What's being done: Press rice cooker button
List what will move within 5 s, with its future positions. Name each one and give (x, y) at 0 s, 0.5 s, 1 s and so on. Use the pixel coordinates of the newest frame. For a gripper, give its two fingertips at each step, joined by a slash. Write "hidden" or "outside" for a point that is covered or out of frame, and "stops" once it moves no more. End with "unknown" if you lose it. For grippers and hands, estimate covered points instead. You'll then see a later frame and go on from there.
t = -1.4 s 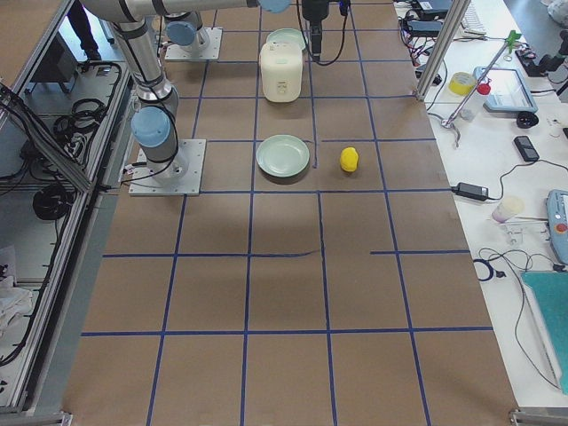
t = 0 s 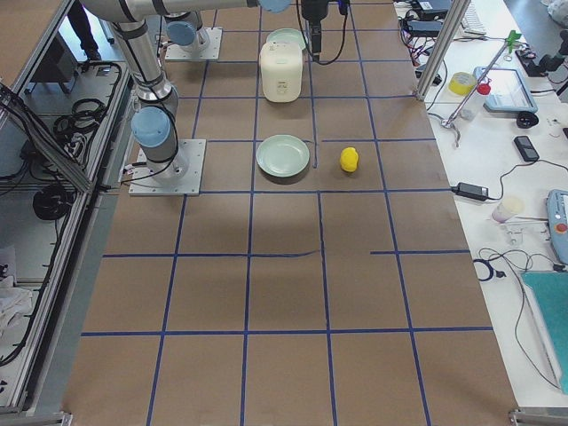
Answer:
cream rice cooker lid: (281, 53) (281, 53) (281, 53) (281, 53) (281, 53) (281, 53) (281, 53) (281, 49) (281, 45) (281, 39) (281, 30)
black robot gripper: (316, 61)/(316, 59) (304, 55)/(304, 54) (295, 53)/(295, 51) (290, 56)/(290, 55) (285, 60)/(285, 59) (282, 62)/(282, 61) (283, 63)/(283, 61) (288, 59)/(288, 57) (292, 56)/(292, 54) (300, 55)/(300, 53) (313, 60)/(313, 59)

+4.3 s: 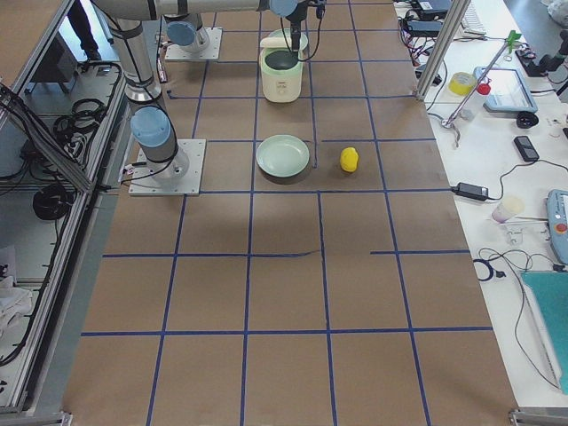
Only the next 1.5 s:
cream rice cooker lid: (280, 42) (281, 33) (281, 25) (281, 25)
black robot gripper: (296, 53)/(296, 51) (309, 59)/(309, 57) (322, 64)/(322, 62) (325, 63)/(325, 61)

